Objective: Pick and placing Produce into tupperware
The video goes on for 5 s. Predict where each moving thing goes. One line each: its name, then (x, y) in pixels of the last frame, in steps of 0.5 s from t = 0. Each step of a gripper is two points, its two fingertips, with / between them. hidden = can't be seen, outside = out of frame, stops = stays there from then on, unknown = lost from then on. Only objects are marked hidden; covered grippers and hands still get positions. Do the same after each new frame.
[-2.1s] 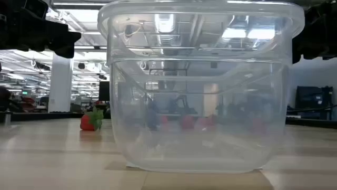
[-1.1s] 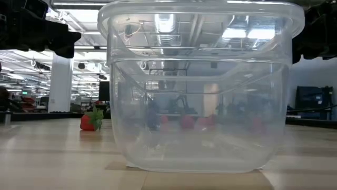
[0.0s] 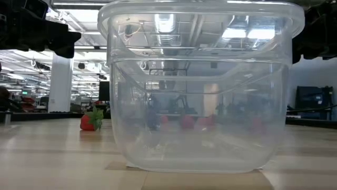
robot's left gripper: (80, 37)/(68, 31) (80, 37)/(68, 31) (80, 38)/(68, 30) (87, 38)/(81, 24) (91, 53)/(91, 40) (91, 54)/(91, 40) (91, 54)/(91, 40) (91, 37)/(88, 27) (98, 67)/(98, 69) (109, 82)/(109, 82) (116, 100)/(115, 100)
robot's right gripper: (280, 38)/(264, 49) (280, 38)/(264, 49) (280, 38)/(264, 49) (279, 28)/(264, 47) (268, 20)/(261, 44) (267, 20)/(261, 45) (264, 33)/(260, 56) (262, 35)/(259, 58) stops

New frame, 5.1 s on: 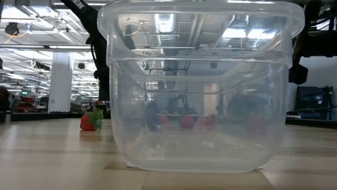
robot's left gripper: (117, 102)/(115, 102) (123, 101)/(120, 101) (123, 100)/(119, 101) (120, 115)/(116, 116) (122, 115)/(116, 114) (130, 114)/(123, 113) (133, 114)/(127, 113) (130, 118)/(123, 118) (133, 118)/(128, 118) stops

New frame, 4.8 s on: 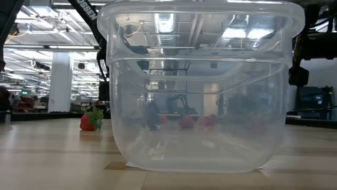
pink peach: (133, 121) (133, 121) (133, 121) (134, 115) (137, 88) (138, 61) (141, 43) (146, 28) (143, 22) (139, 16) (145, 16)
robot's left gripper: (134, 118)/(128, 118) (133, 118)/(129, 118) (133, 117)/(130, 117) (135, 113)/(132, 113) (138, 89)/(136, 87) (141, 65)/(139, 61) (146, 44)/(141, 35) (155, 28)/(149, 19) (152, 20)/(149, 9) (137, 26)/(133, 13) (148, 14)/outside
robot's right gripper: (262, 41)/(259, 62) (261, 41)/(259, 62) (262, 41)/(259, 62) (261, 41)/(259, 62) (261, 41)/(259, 62) (261, 41)/(259, 62) (262, 41)/(259, 62) (262, 40)/(259, 62) (264, 39)/(260, 61) (264, 38)/(260, 61) (267, 35)/(263, 59)

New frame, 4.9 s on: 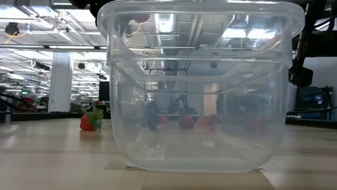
pink peach: (140, 13) (167, 27) (177, 46) (169, 86) (186, 131) (200, 139) (203, 140) stops
robot's left gripper: (144, 15)/(138, 0) (169, 29)/(167, 17) (178, 52)/(176, 42) (170, 64)/(167, 54) (178, 38)/(176, 19) (147, 9)/outside (104, 47)/(101, 44) (89, 57)/(87, 54) (89, 52)/(90, 48) stops
robot's right gripper: (265, 36)/(261, 60) (270, 32)/(264, 57) (272, 31)/(265, 56) (274, 29)/(267, 55) (276, 28)/(268, 54) (276, 29)/(266, 54) (271, 73)/(269, 94) (259, 80)/(259, 93) (266, 100)/(263, 108) (266, 107)/(261, 114) (262, 116)/(259, 122)

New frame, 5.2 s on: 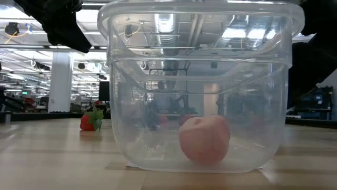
red strawberry: (257, 125) (257, 125) (257, 125) (258, 125) (260, 126) (262, 127) stops
robot's right gripper: (260, 116)/(257, 121) (261, 117)/(256, 122) (255, 117)/(251, 121) (248, 133)/(244, 134) (249, 132)/(246, 134) (250, 134)/(248, 135) (250, 134)/(248, 135) (250, 134)/(248, 135) (250, 134)/(248, 135) (250, 128)/(248, 130) (245, 122)/(244, 126)

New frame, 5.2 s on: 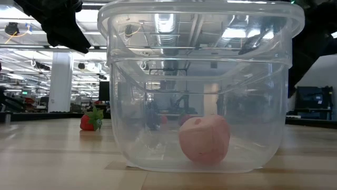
red strawberry: (264, 128) (264, 128) (264, 128) (264, 128) (264, 128) (264, 128) (264, 128) (265, 128) (266, 128) (272, 128) (280, 128)
robot's right gripper: (241, 120)/(240, 124) (234, 118)/(234, 123) (234, 118)/(233, 123) (238, 121)/(237, 124) (244, 123)/(241, 128) (258, 128)/(251, 135) (270, 135)/(262, 141) (272, 138)/(265, 142) (272, 139)/(266, 142) (273, 135)/(267, 138) (275, 133)/(269, 136)

